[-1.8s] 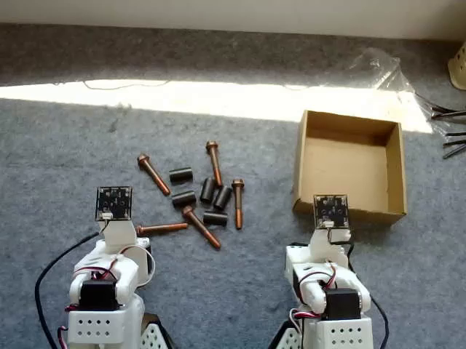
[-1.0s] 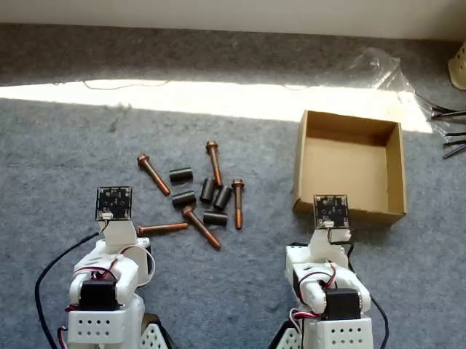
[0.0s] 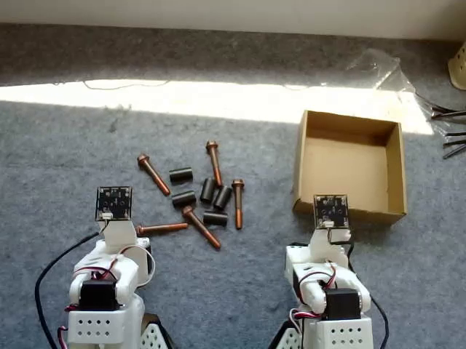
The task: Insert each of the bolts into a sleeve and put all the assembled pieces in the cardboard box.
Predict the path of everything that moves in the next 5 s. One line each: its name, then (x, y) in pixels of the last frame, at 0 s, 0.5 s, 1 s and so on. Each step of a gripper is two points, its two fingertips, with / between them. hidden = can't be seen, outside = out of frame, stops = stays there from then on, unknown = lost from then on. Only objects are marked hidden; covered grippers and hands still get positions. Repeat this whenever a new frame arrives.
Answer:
left gripper: (131, 244)/(135, 244) (131, 244)/(135, 244) (131, 244)/(135, 244) (131, 244)/(135, 244) (131, 244)/(135, 244) (131, 244)/(135, 244) (118, 233)/(123, 233) (104, 221)/(109, 222) (99, 214)/(107, 216) (100, 217)/(123, 218) (99, 216)/(131, 217)
right gripper: (298, 246)/(302, 246) (298, 246)/(302, 246) (298, 246)/(302, 246) (298, 246)/(302, 246) (294, 237)/(298, 236) (290, 228)/(294, 227) (311, 221)/(315, 220) (328, 213)/(332, 211) (298, 203)/(303, 200) (240, 216)/(250, 205) (213, 226)/(223, 205)

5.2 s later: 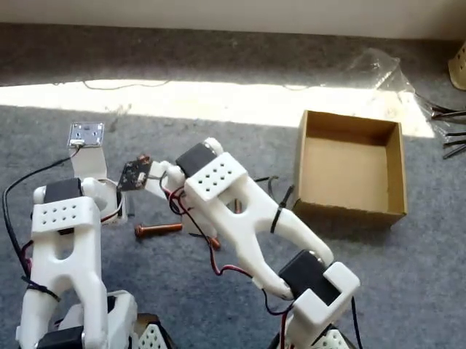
black sleeve: hidden hidden hidden hidden hidden hidden hidden hidden (258, 209) (269, 215) (272, 220)
left gripper: (98, 214)/(133, 215) (74, 222)/(107, 216) (74, 222)/(107, 216) (74, 222)/(108, 215) (74, 222)/(108, 215) (74, 222)/(108, 215) (80, 222)/(114, 216) (108, 213)/(142, 213) (124, 186)/(158, 184) (136, 182)/(166, 169) (140, 178)/(163, 165)
right gripper: (211, 228)/(220, 204) (213, 231)/(220, 205) (213, 230)/(219, 206) (213, 229)/(218, 207) (213, 228)/(218, 207) (213, 226)/(217, 210) (213, 222)/(221, 208) (226, 211)/(239, 201) (248, 215)/(262, 206) (261, 221)/(277, 212) (264, 225)/(280, 216)

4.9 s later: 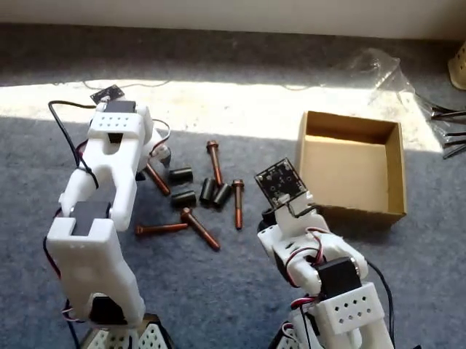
copper bolt: (154, 174) (150, 177) (149, 178) (148, 179) (151, 181) (161, 177) (154, 190) (156, 182) (152, 172) (148, 163) (154, 146)
black sleeve: (272, 220) (272, 220) (272, 220) (272, 220) (270, 218) (267, 216) (256, 208) (256, 190) (228, 202) (216, 196) (217, 192)
left gripper: (140, 178)/(166, 164) (138, 176)/(151, 169) (140, 174)/(150, 168) (140, 173)/(151, 169) (146, 171)/(158, 171) (158, 161)/(170, 164) (152, 171)/(165, 175) (152, 166)/(165, 169) (145, 161)/(159, 164) (141, 156)/(156, 158) (146, 138)/(163, 140)
right gripper: (264, 225)/(280, 216) (264, 225)/(280, 216) (264, 225)/(280, 216) (264, 225)/(280, 216) (262, 223)/(278, 215) (258, 220)/(275, 212) (247, 212)/(264, 204) (245, 191)/(264, 182) (218, 204)/(236, 193) (206, 198)/(225, 187) (207, 193)/(227, 183)

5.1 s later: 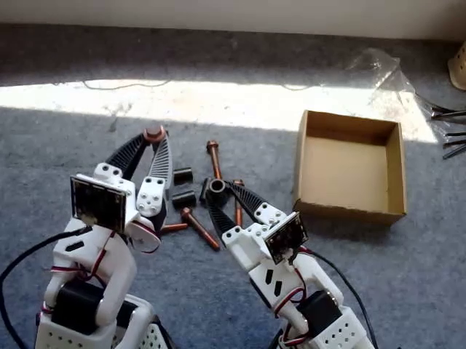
copper bolt: (155, 142) (182, 124) (195, 135) (209, 145) (214, 150) (215, 151) (222, 153) (217, 169) (216, 174) (219, 181) (227, 186)
black sleeve: (218, 192) (221, 190) (223, 190) (224, 190) (224, 190) (224, 190) (224, 190) (223, 191) (223, 191) (223, 191) (228, 189)
left gripper: (147, 134)/(165, 135) (175, 119)/(194, 119) (188, 129)/(208, 131) (201, 140)/(221, 142) (206, 144)/(227, 147) (207, 144)/(227, 147) (215, 146)/(234, 150) (208, 164)/(227, 166) (207, 169)/(226, 171) (210, 168)/(233, 174) (196, 160)/(228, 169)
right gripper: (208, 193)/(227, 182) (211, 191)/(230, 180) (212, 191)/(231, 179) (214, 191)/(232, 178) (214, 190)/(232, 178) (214, 190)/(232, 178) (215, 191)/(233, 179) (213, 192)/(231, 181) (213, 192)/(231, 181) (213, 192)/(231, 181) (218, 189)/(237, 179)

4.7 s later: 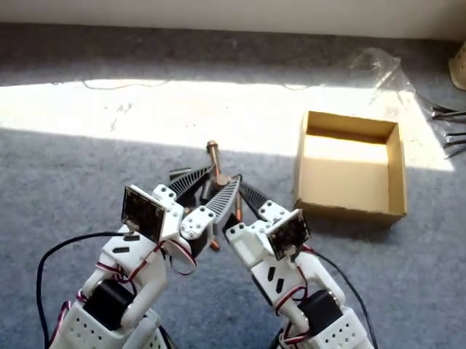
copper bolt: (223, 188) (231, 185) (239, 184) (278, 182) (317, 171) (315, 162) (315, 170) hidden hidden (307, 177) (307, 177)
black sleeve: (224, 191) (231, 187) (240, 185) (279, 181) (318, 168) (316, 153) hidden hidden hidden (307, 170) (307, 170)
left gripper: (213, 167)/(240, 177) (181, 154)/(218, 163) (150, 143)/(195, 150) (124, 151)/(145, 153) (103, 160)/(107, 160) (110, 168)/(114, 168) (112, 171)/(115, 171) (111, 170)/(114, 170) (100, 173)/(104, 173) (79, 179)/(82, 179) (71, 181)/(75, 181)
right gripper: (214, 192)/(232, 181) (222, 187)/(241, 177) (229, 182)/(249, 174) (269, 177)/(289, 172) (308, 164)/(328, 162) (307, 157)/(325, 155) (305, 159)/(325, 157) (297, 134)/(326, 132) (268, 143)/(296, 133) (213, 190)/(230, 167) (200, 202)/(211, 176)

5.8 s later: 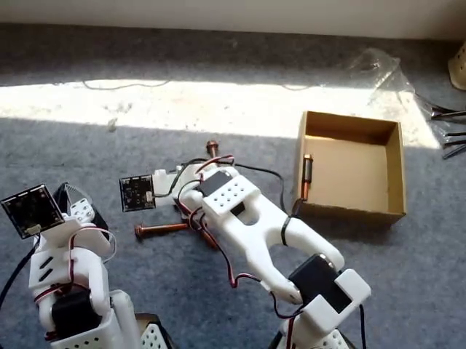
right gripper: (191, 213)/(194, 183) (186, 217)/(188, 188) (183, 221)/(184, 192) (183, 220)/(184, 192) (184, 214)/(184, 191) (187, 204)/(186, 188) (195, 186)/(201, 172) (204, 168)/(216, 157) (219, 172)/(234, 163) (239, 191)/(254, 185) (258, 209)/(275, 206)

